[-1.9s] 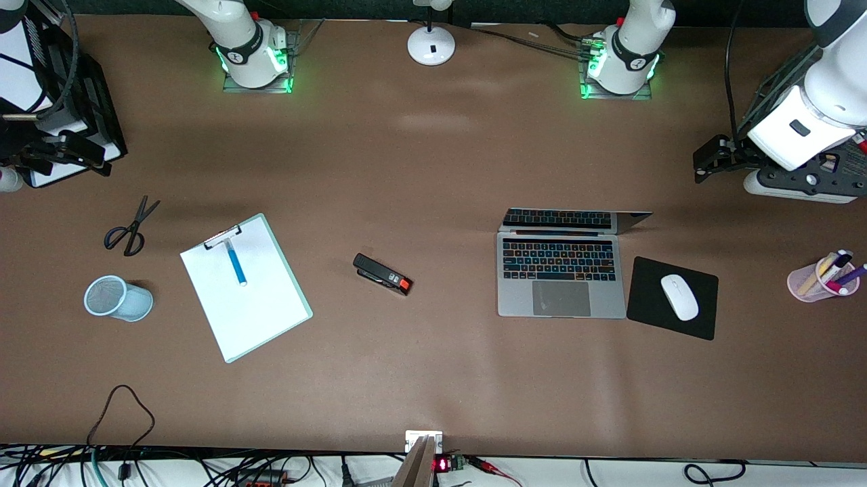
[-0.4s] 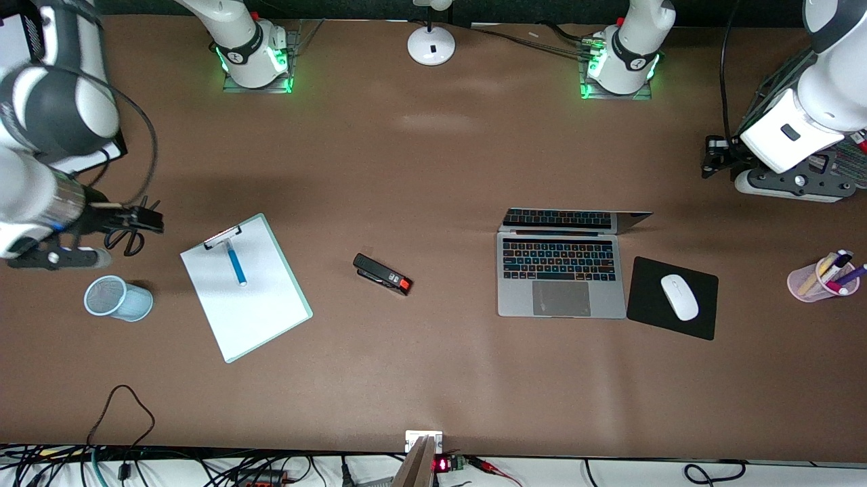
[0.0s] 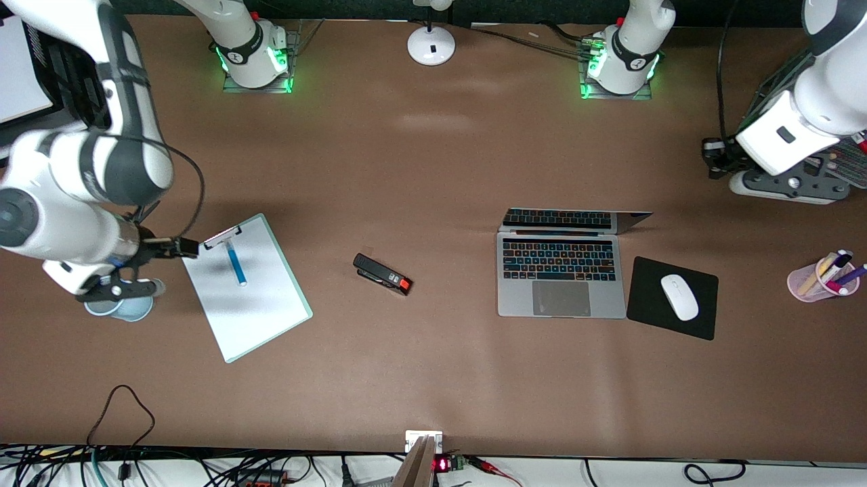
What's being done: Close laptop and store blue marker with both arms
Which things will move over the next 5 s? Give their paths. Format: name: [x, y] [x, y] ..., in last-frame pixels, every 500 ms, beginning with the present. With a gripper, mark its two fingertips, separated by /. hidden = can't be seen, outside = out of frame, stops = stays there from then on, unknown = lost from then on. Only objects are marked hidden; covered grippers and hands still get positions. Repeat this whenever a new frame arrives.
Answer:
robot's left gripper: [711, 172]/[711, 172] [647, 138]/[647, 138] [600, 164]/[600, 164] [584, 189]/[584, 189] [581, 211]/[582, 211] [585, 232]/[586, 232] [583, 262]/[584, 262] [576, 288]/[577, 288] [574, 303]/[574, 303] [569, 306]/[570, 306] [567, 307]/[567, 307]
robot's right gripper: [156, 261]/[199, 257] [183, 279]/[223, 272] [203, 289]/[239, 275] [212, 288]/[246, 275] [219, 287]/[246, 276] [224, 285]/[246, 276] [227, 285]/[247, 276] [229, 287]/[249, 278] stops

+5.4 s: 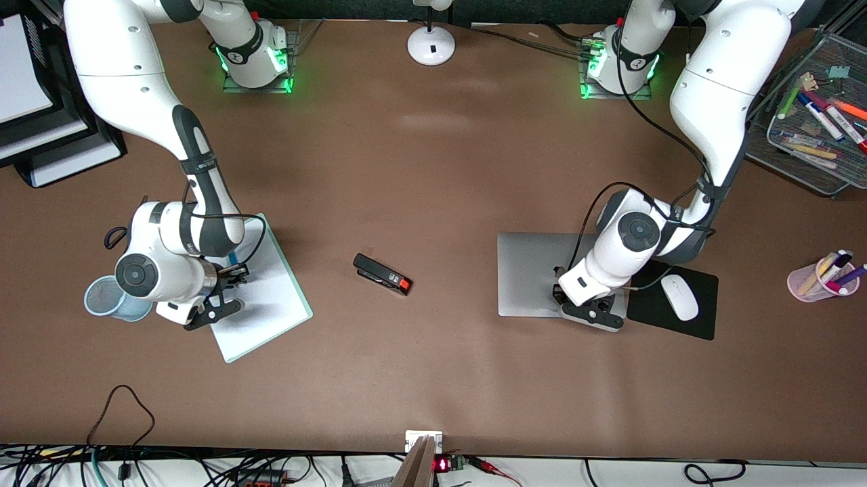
blue marker: [236, 262] [236, 262] [232, 267] [227, 272] [213, 272] [192, 279] [160, 278] [131, 273] [115, 283] [107, 288] [106, 287]
robot's left gripper: [568, 308]/[569, 309] [579, 296]/[581, 297] [587, 274]/[610, 279] [597, 243]/[643, 250] [622, 210]/[673, 215] [677, 185]/[730, 193] [692, 169]/[746, 175] stops
robot's right gripper: [237, 286]/[249, 281] [240, 286]/[248, 282] [241, 287]/[247, 284] [236, 301]/[242, 298] [227, 295]/[232, 290] [200, 292]/[205, 285] [170, 284]/[173, 276] [142, 281]/[145, 273] [122, 288]/[126, 280] [112, 296]/[116, 288] [113, 294]/[117, 287]

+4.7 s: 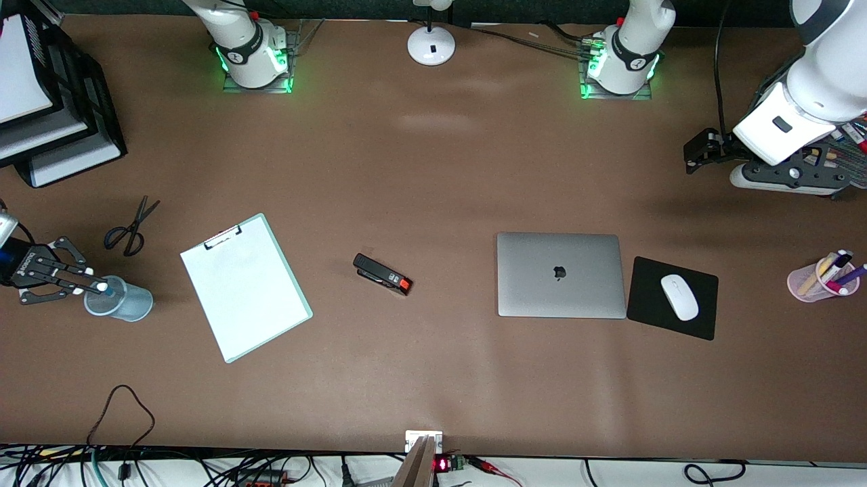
robot's right gripper: [113, 295]/[117, 287] [113, 293]/[117, 286] [118, 298]/[121, 291] [121, 304]/[124, 297] [124, 302]/[128, 295] [125, 300]/[129, 294] [106, 314]/[123, 283] [79, 309]/[98, 268] [68, 304]/[85, 258] [125, 298]/[140, 250] [158, 295]/[185, 258]

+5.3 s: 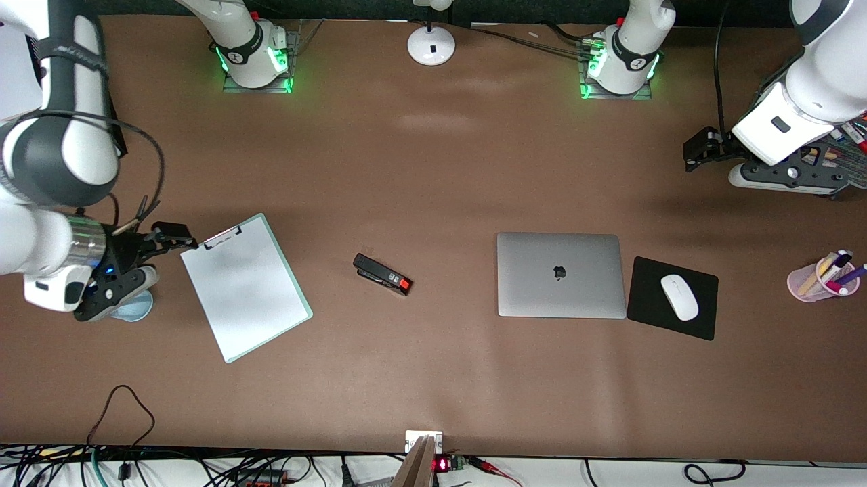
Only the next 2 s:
robot's right gripper: [164, 272]/[201, 248] [141, 227]/[185, 226] [41, 199]/[94, 204] [44, 207]/[96, 211] [45, 180]/[97, 183]

